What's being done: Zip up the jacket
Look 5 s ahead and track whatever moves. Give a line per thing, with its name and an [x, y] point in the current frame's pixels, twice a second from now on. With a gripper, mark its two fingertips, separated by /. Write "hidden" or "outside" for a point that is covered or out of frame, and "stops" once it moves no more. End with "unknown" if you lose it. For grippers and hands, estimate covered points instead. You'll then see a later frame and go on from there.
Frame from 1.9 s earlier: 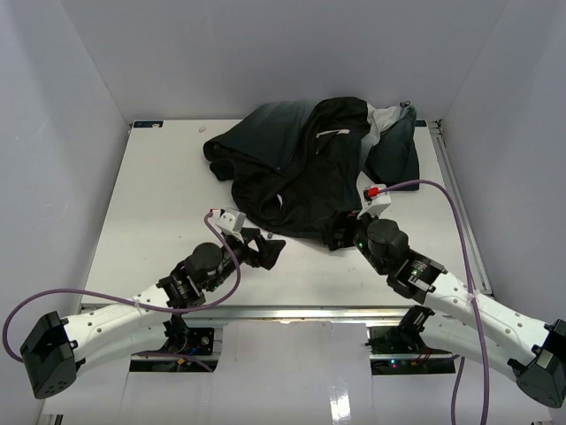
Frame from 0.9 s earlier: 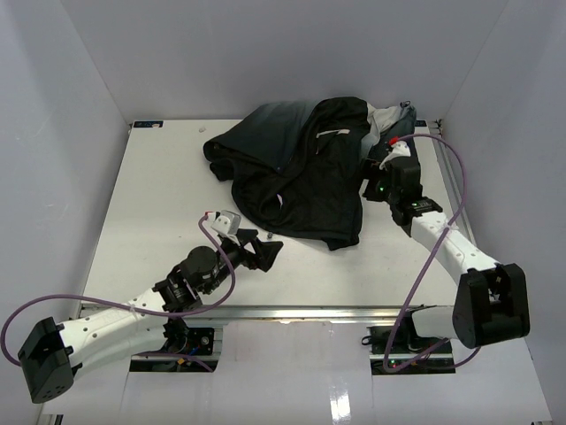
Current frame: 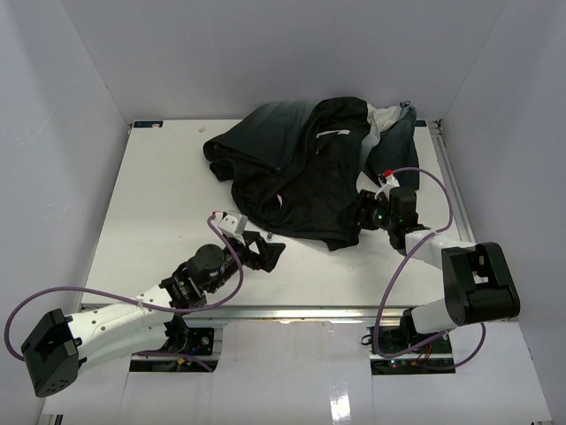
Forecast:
robot's left gripper: [261, 233]/[284, 243] [261, 233]/[284, 243] [261, 234]/[284, 244] [261, 233]/[284, 244] [259, 233]/[284, 242] [270, 200]/[295, 205] [281, 200]/[300, 211] [290, 207]/[300, 214] [296, 208]/[303, 212] [306, 214]/[306, 214] [314, 221]/[314, 221]
robot's right gripper: [339, 213]/[351, 216] [335, 215]/[350, 219] [332, 210]/[344, 209] [308, 201]/[315, 199] [309, 202]/[309, 202] [312, 210]/[315, 210] [318, 219]/[324, 218] [319, 218]/[325, 216] [317, 223]/[326, 220] [313, 230]/[324, 224] [312, 232]/[321, 225]

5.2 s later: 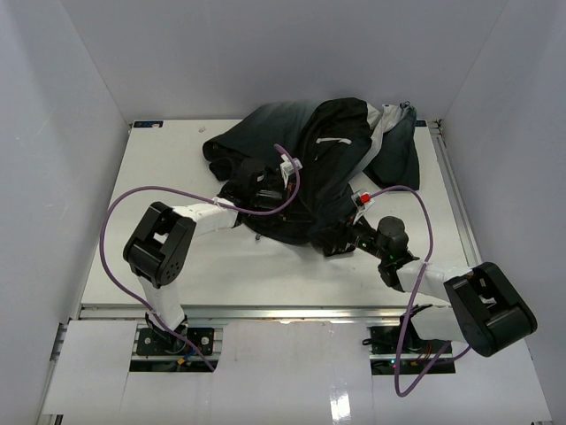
dark grey gradient jacket: [310, 171] [310, 172] [310, 172] [310, 172] [310, 172] [310, 172] [310, 172] [310, 172] [310, 172] [311, 173] [309, 185]
robot's left gripper: [316, 220]/[316, 220] [317, 218]/[317, 218] [317, 220]/[317, 220] [317, 219]/[317, 219] [308, 217]/[312, 222] [288, 209]/[298, 212] [266, 163]/[279, 159] [270, 173]/[281, 167] [280, 170]/[281, 169] [278, 169]/[279, 169] [276, 200]/[276, 200]
robot's right gripper: [310, 233]/[321, 225] [309, 231]/[315, 226] [307, 230]/[312, 225] [308, 225]/[309, 224] [309, 226]/[309, 226] [312, 225]/[312, 225] [317, 231]/[317, 231] stops

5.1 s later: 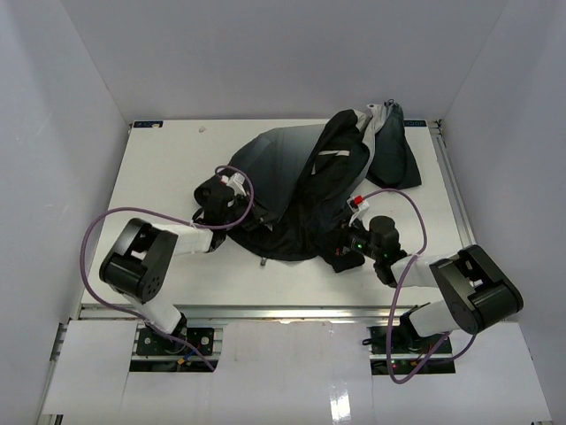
robot's left gripper: [277, 215]/[277, 215] [272, 229]/[285, 228] [282, 196]/[300, 200] [276, 220]/[288, 224] [282, 222]/[282, 222] [277, 220]/[291, 224] [274, 220]/[288, 224] [267, 222]/[282, 226] [266, 217]/[282, 222] [265, 222]/[281, 228] [274, 225]/[275, 225]

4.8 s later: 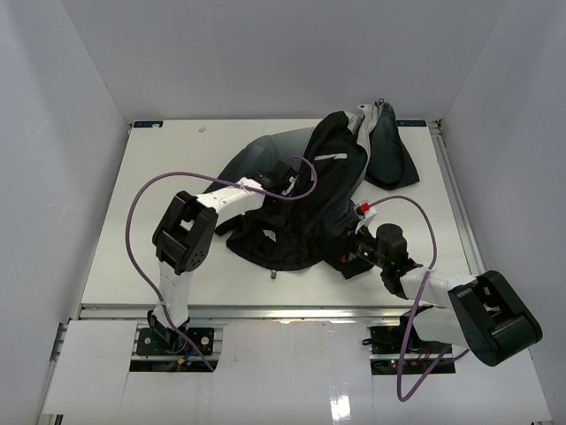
dark grey gradient jacket: [310, 192] [311, 192] [312, 193] [313, 193] [314, 194] [316, 199] [318, 203] [321, 206] [322, 206] [322, 207] [322, 211]
robot's left gripper: [269, 224]/[280, 228] [276, 226]/[277, 226] [280, 227]/[284, 228] [284, 225]/[284, 225] [290, 221]/[290, 222] [302, 208]/[302, 208] [294, 215]/[294, 216] [299, 217]/[299, 217] [302, 216]/[302, 216] [300, 219]/[301, 219] [293, 219]/[293, 219]
robot's right gripper: [323, 241]/[323, 241] [323, 242]/[323, 242] [323, 243]/[323, 243] [323, 243]/[323, 243] [320, 242]/[320, 242] [313, 234]/[313, 234] [308, 229]/[308, 229] stops

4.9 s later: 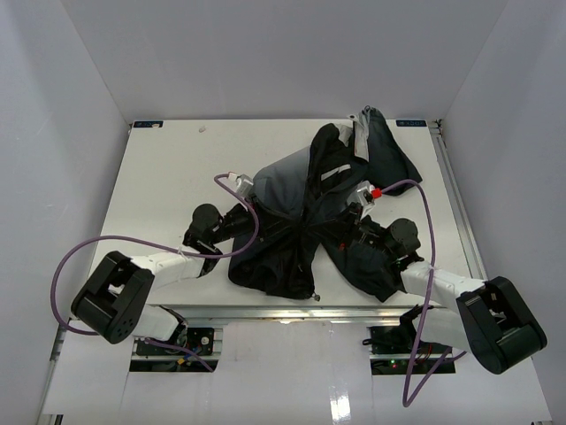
robot's right gripper: [309, 226]/[309, 226] [305, 230]/[305, 230] [302, 233]/[302, 233] [301, 234]/[301, 234] [301, 232]/[301, 232] [301, 230]/[301, 230] [302, 226]/[302, 226] [301, 220]/[301, 220] [303, 220]/[303, 220] [303, 214]/[303, 214] [303, 213]/[303, 213]

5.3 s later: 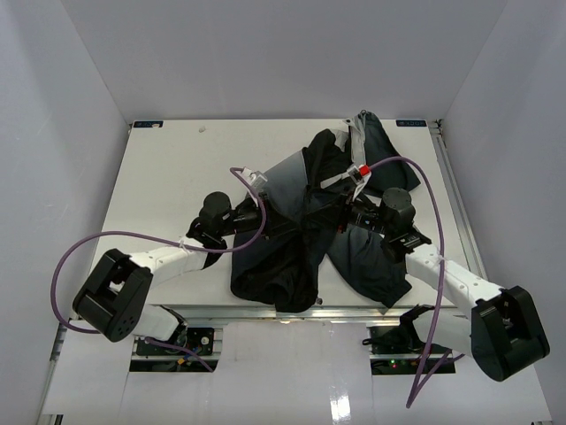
robot's left gripper: [301, 225]/[301, 225] [298, 232]/[298, 232] [297, 235]/[297, 235] stops
robot's right gripper: [307, 214]/[309, 212] [322, 214]/[333, 207] [312, 237]/[322, 214] [299, 253]/[305, 232] [294, 255]/[298, 237] [294, 252]/[298, 238] [293, 253]/[297, 240] [293, 247]/[296, 238] [293, 242]/[294, 240] stops

